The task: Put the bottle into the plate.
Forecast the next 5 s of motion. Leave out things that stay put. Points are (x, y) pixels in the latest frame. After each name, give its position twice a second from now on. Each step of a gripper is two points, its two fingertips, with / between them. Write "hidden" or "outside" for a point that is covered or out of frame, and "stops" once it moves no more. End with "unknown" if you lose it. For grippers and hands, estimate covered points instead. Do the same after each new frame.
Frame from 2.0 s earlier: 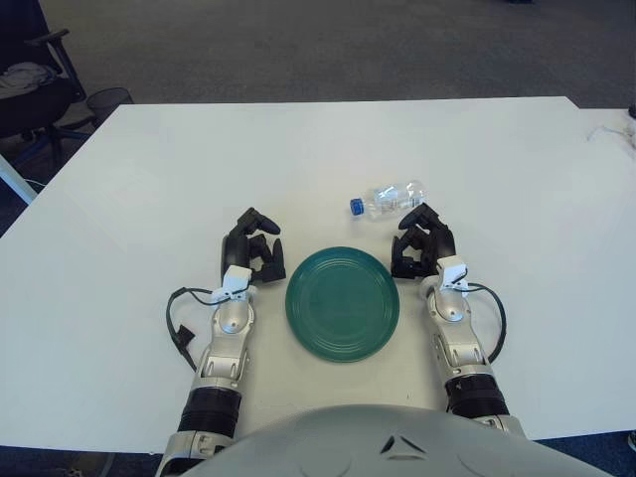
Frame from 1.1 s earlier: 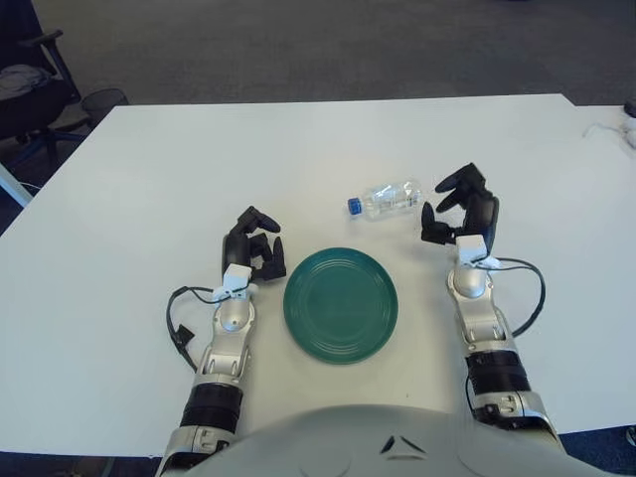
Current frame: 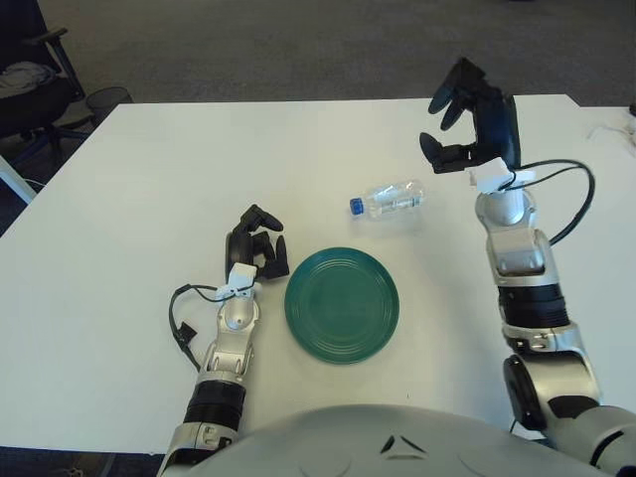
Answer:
right gripper: (422, 133)/(429, 111) (407, 192)/(387, 134) (416, 222)/(370, 141) (417, 225)/(364, 157) (409, 210)/(371, 147) (402, 207)/(367, 145) (401, 210)/(367, 150) (401, 217)/(366, 161) (400, 226)/(364, 171) (397, 235)/(360, 181) (390, 234)/(362, 186)

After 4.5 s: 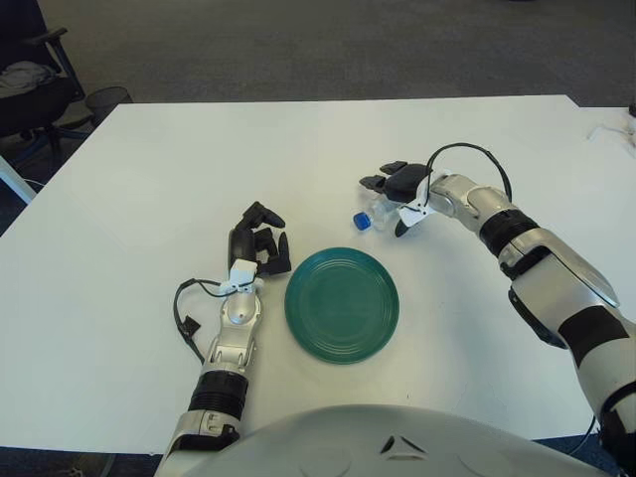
clear plastic bottle with blue cap: (388, 206) (384, 206) (381, 207) (377, 210) (376, 209) (374, 201) (372, 182) (364, 171) (349, 219) (345, 267) (344, 279)
right gripper: (396, 236)/(360, 182) (390, 234)/(362, 186) (383, 233)/(365, 191) (374, 232)/(366, 197) (371, 231)/(366, 197) (368, 224)/(364, 189) (364, 207)/(360, 169) (353, 202)/(345, 155) (350, 252)/(323, 205) (361, 286)/(319, 255) (367, 292)/(319, 267)

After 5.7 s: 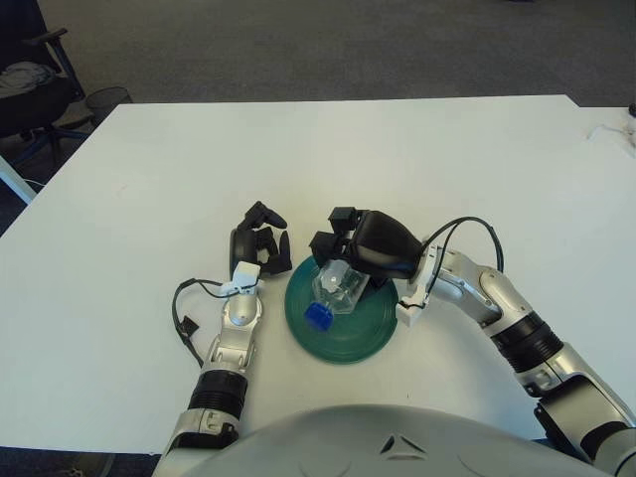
clear plastic bottle with blue cap: (344, 277) (333, 288) (330, 287) stops
right gripper: (364, 295)/(319, 266) (354, 312)/(302, 260) (357, 313)/(293, 247) (359, 301)/(292, 230) (364, 248)/(316, 172) (372, 166)/(367, 85) (387, 151)/(395, 102) (406, 167)/(417, 126) (400, 177)/(409, 142) (410, 198)/(420, 174) (408, 195)/(415, 176)

